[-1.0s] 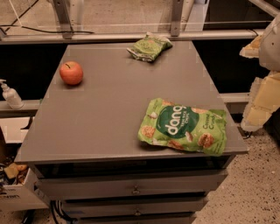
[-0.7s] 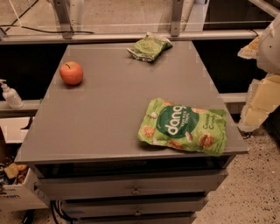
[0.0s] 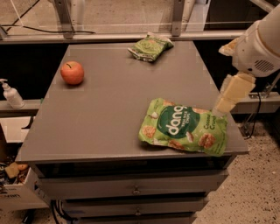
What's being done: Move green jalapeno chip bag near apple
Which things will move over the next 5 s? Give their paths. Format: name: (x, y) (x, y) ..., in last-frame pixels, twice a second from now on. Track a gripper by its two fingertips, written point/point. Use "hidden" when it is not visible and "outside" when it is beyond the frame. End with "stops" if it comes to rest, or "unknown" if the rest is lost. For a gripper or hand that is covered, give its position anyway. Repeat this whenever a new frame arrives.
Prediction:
robot gripper: (217, 113)/(220, 51) (192, 97)/(203, 43) (168, 81)/(186, 36) (165, 79)/(183, 36) (157, 73)/(175, 36) (149, 67)/(167, 37) (142, 63)/(159, 36) (138, 59)/(153, 36) (141, 52)/(150, 39) (146, 49)/(151, 42) (147, 46)/(149, 43)

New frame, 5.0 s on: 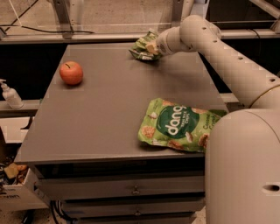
green jalapeno chip bag: (147, 46) (137, 44) (127, 50) (117, 60) (107, 69) (101, 73) (95, 77) (91, 80) stops
red apple: (71, 73) (71, 73) (71, 73) (71, 73) (71, 73) (68, 74) (65, 74) stops
robot gripper: (147, 46)/(149, 43) (137, 43)/(139, 40) (127, 47)/(129, 44) (117, 56)/(120, 52) (107, 64)/(110, 60) (100, 69)/(103, 65) (94, 75)/(97, 70) (89, 80)/(93, 72) (88, 85)/(92, 70) (98, 88)/(109, 52) (120, 76)/(140, 36)

